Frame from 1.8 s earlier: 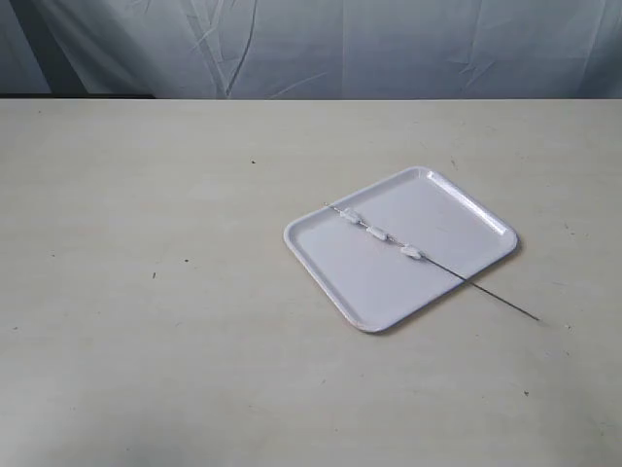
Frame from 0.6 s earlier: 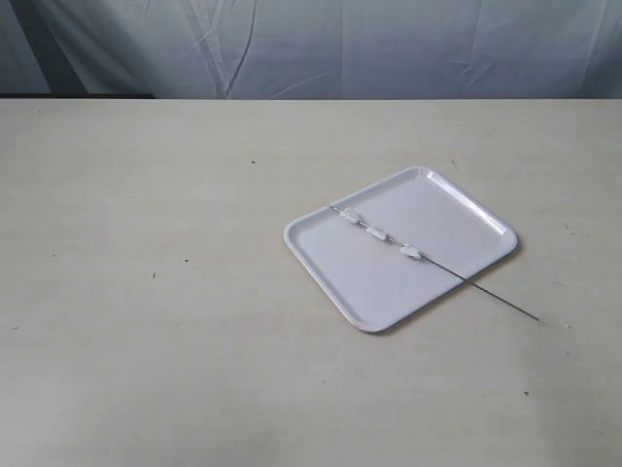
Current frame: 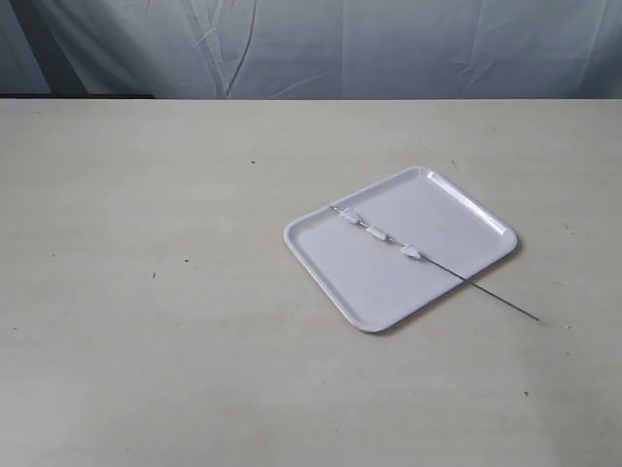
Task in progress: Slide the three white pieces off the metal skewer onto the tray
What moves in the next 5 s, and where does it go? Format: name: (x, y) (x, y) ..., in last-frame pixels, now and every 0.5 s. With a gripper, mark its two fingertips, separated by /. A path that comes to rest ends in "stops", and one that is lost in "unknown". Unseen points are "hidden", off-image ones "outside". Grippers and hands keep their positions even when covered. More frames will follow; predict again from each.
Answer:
metal skewer: (431, 261) (431, 261) (431, 261) (431, 261) (431, 261) (431, 261) (431, 261) (431, 261) (433, 257) (441, 239) (449, 221)
small white piece: (350, 216) (350, 216) (350, 216) (350, 216) (350, 216) (350, 216) (350, 216) (350, 216) (352, 209) (364, 176) (375, 142)
small white piece: (377, 233) (377, 233) (377, 233) (377, 233) (377, 233) (377, 233) (377, 233) (377, 233) (379, 227) (389, 198) (398, 169)
small white piece: (411, 252) (411, 252) (411, 252) (411, 252) (411, 252) (411, 252) (411, 252) (411, 252) (413, 247) (421, 224) (429, 201)
robot's left gripper: outside outside outside (204, 200)/(221, 198) (248, 267)/(273, 254) (261, 218)/(283, 198) (259, 216)/(281, 196) (259, 216)/(281, 196) (259, 216)/(281, 196) (259, 216)/(281, 196) (311, 202)/(334, 174)
robot's right gripper: outside outside outside (542, 195)/(579, 176) (508, 263)/(530, 243) (489, 302)/(507, 280) (485, 310)/(502, 288) (484, 319)/(501, 298) (492, 312)/(495, 307) (481, 314)/(482, 314) (495, 291)/(496, 291)

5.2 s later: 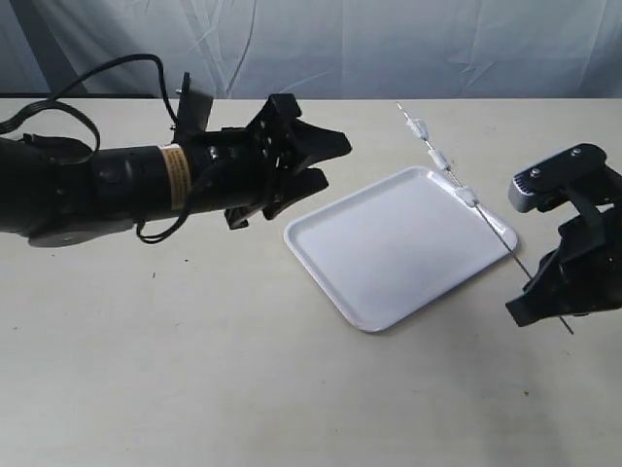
metal skewer: (485, 217) (507, 206) (505, 222) (505, 222) (505, 223) (505, 223) (505, 225) (505, 229) (507, 262) (527, 247) (526, 246)
small white piece: (417, 128) (442, 104) (440, 120) (441, 120) (442, 121) (442, 122) (439, 119) (431, 112) (401, 115) (383, 226) (380, 262)
small white piece: (439, 160) (464, 141) (462, 156) (462, 156) (462, 156) (462, 156) (461, 157) (460, 161) (456, 193) (478, 176) (478, 176)
small white piece: (467, 197) (492, 185) (490, 199) (490, 199) (490, 199) (490, 199) (489, 201) (487, 205) (485, 233) (507, 219) (506, 219)
robot's left gripper: (329, 183)/(351, 147) (423, 149)/(448, 104) (434, 124)/(463, 80) (429, 141)/(459, 102) (439, 127)/(466, 93) (445, 126)/(457, 113) (448, 121)/(450, 120) (437, 114)/(438, 112) (406, 110)/(407, 109) (388, 217)/(389, 216) (376, 264)/(398, 257)
robot's right gripper: (528, 294)/(529, 293) (554, 297)/(556, 296) (552, 313)/(554, 312) (550, 312)/(552, 312) (550, 314)/(552, 313) (550, 314)/(551, 313) (550, 314)/(551, 313) (549, 314)/(550, 313) (555, 356)/(557, 355) (574, 337)/(576, 336) (572, 337)/(573, 336)

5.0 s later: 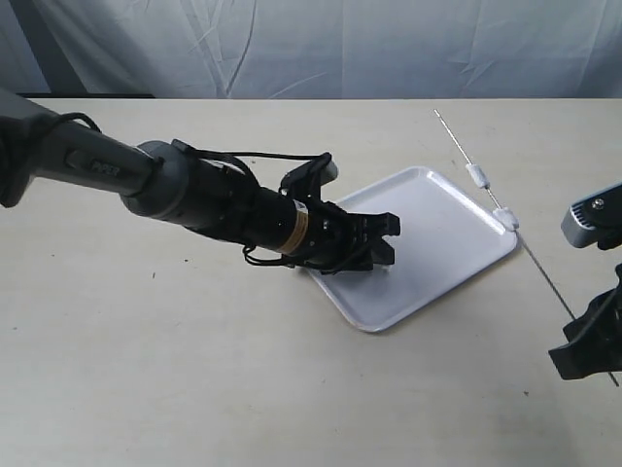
metal skewer: (526, 246) (525, 231) (523, 221) (520, 231) (519, 232) (519, 231) (520, 226) (518, 244) (513, 276) (512, 273) (511, 269)
small white piece: (478, 176) (480, 161) (483, 153) (479, 161) (477, 163) (479, 162) (482, 158) (466, 128) (409, 95) (399, 163) (388, 230)
small white piece: (506, 219) (506, 204) (506, 196) (503, 204) (502, 205) (503, 204) (504, 200) (502, 218) (493, 246) (493, 243) (494, 240)
robot's left gripper: (376, 264)/(398, 257) (411, 200)/(436, 169) (470, 180)/(493, 143) (474, 156)/(498, 124) (474, 175)/(500, 149) (484, 165)/(490, 159) (484, 154)/(487, 151) (469, 124)/(471, 122) (412, 91)/(414, 89) (370, 199)/(372, 198) (369, 249)/(394, 245)
robot's right gripper: (572, 337)/(573, 336) (569, 324)/(570, 323) (565, 314)/(567, 313) (560, 323)/(562, 322) (560, 323)/(562, 322) (560, 323)/(562, 322) (558, 326)/(559, 325) (549, 349)/(550, 348) (553, 369)/(555, 368) (554, 366)/(555, 365) (552, 364)/(553, 363)

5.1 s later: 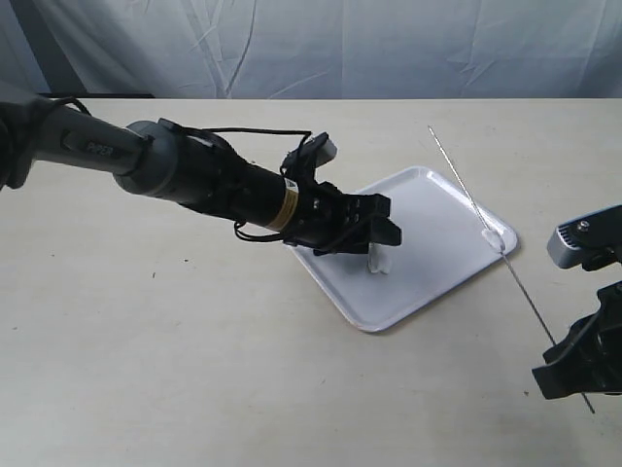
metal skewer: (511, 269) (512, 200) (508, 203) (508, 197) (508, 198) (509, 198) (513, 204) (521, 227) (514, 241) (506, 232) (478, 221)
small white piece: (494, 239) (501, 179) (497, 182) (498, 179) (498, 178) (499, 179) (499, 172) (479, 155) (391, 198) (365, 258) (360, 264)
robot's left gripper: (371, 248)/(402, 240) (446, 183)/(472, 154) (489, 187)/(523, 160) (472, 190)/(506, 167) (479, 185)/(515, 162) (491, 178)/(508, 168) (499, 168)/(501, 166) (480, 124)/(482, 123) (383, 177)/(385, 177) (362, 256)/(383, 256) (352, 141)/(374, 142)
robot's right gripper: (552, 364)/(553, 363) (548, 303)/(550, 303) (545, 300)/(547, 300) (545, 294)/(546, 293) (544, 293)/(546, 293) (545, 295)/(546, 295) (544, 295)/(546, 295) (548, 349)/(550, 348) (552, 354)/(553, 354) (541, 338)/(543, 338) (509, 274)/(510, 273)

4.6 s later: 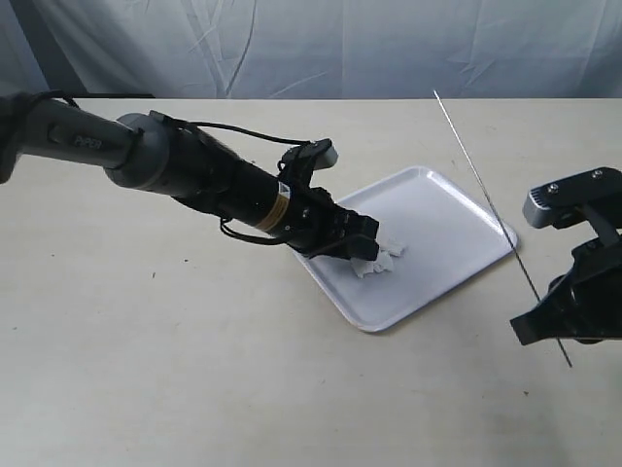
metal skewer: (503, 229) (472, 219) (441, 209) (419, 206) (418, 214) (425, 217) (439, 211) (455, 203) (467, 199) (478, 196) (480, 196)
small white piece: (363, 266) (359, 263) (356, 260) (352, 260) stops
robot's left gripper: (360, 253)/(381, 254) (347, 104)/(370, 104) (265, 33)/(281, 33) (239, 4)/(255, 6) (239, 4)/(255, 5) outside (50, 26)/(50, 26) outside outside outside outside
robot's right gripper: (538, 324)/(540, 324) (499, 264)/(501, 263) (470, 272)/(471, 272) (452, 274)/(453, 273) (450, 258)/(463, 251) (465, 238)/(468, 236) (496, 200)/(496, 200) (568, 226)/(568, 226) (593, 223)/(593, 223) outside outside

